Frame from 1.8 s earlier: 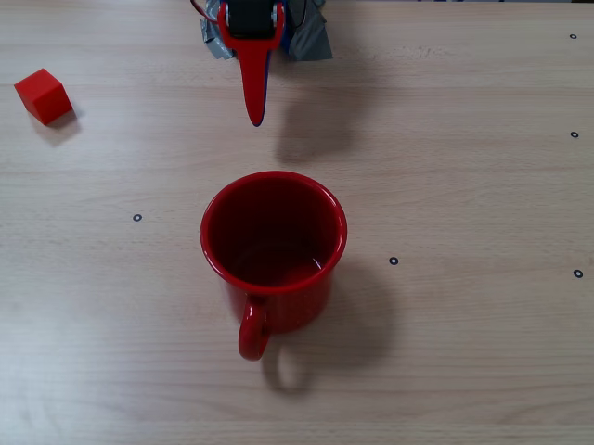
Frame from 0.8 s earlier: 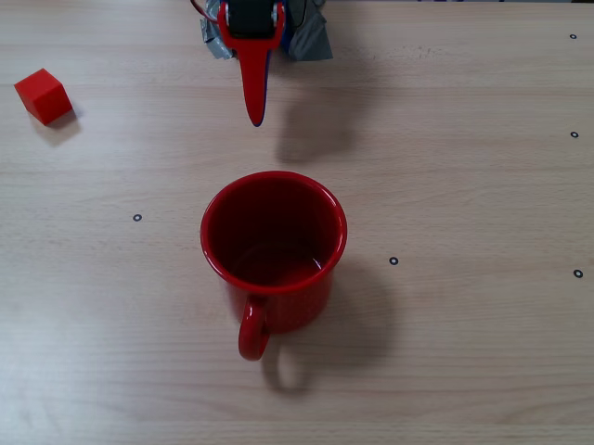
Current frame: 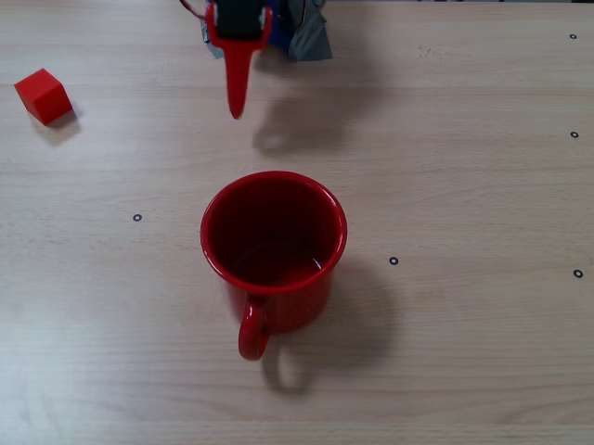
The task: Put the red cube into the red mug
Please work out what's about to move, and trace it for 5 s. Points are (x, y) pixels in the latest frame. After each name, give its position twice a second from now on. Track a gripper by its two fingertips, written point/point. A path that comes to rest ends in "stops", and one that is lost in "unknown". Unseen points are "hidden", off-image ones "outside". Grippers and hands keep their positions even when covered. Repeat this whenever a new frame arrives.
red and blue gripper: (236, 117)/(237, 118) (197, 51)/(199, 50) (132, 6)/(139, 7) outside (6, 9)/(19, 10) (3, 29)/(26, 18) (0, 66)/(45, 44) (0, 96)/(59, 73) (3, 109)/(61, 85) (17, 107)/(64, 82) (30, 106)/(66, 79)

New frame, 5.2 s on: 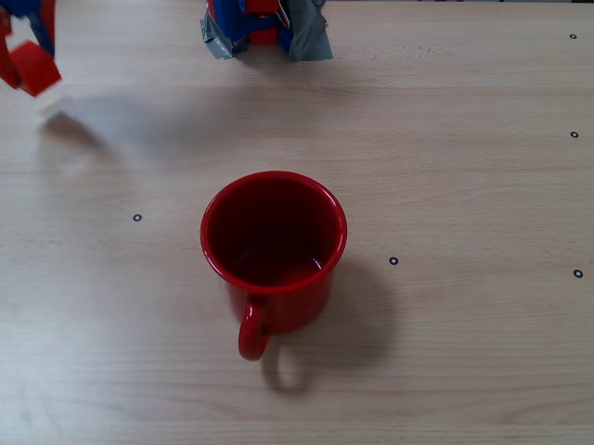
red cube: (34, 69) (44, 26) (96, 7) (195, 18) (239, 82) (263, 164) (273, 216) (280, 258) (296, 254) stops
red and blue gripper: (16, 88)/(52, 59) (27, 43)/(62, 19) (85, 12)/(109, 6) (192, 28)/(200, 15) (238, 99)/(241, 78) (264, 182)/(264, 159) (275, 236)/(273, 209) (284, 285)/(274, 216) (286, 302)/(273, 217) (277, 298)/(267, 217) (254, 215)/(254, 207)

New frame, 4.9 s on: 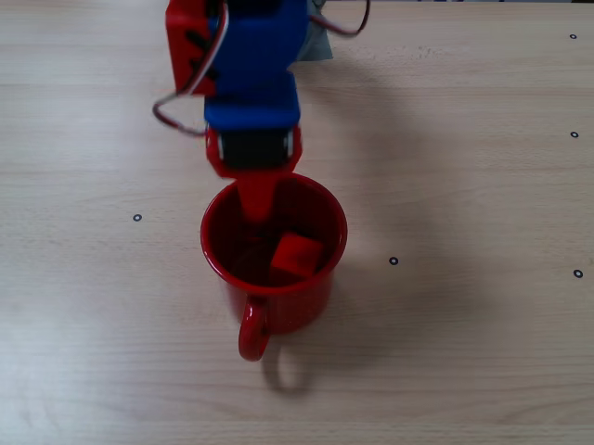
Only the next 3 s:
red and blue gripper: (257, 227)/(257, 219) (231, 134)/(232, 130) outside outside (259, 113)/(257, 116) (259, 122)/(258, 124) (258, 122)/(257, 124)

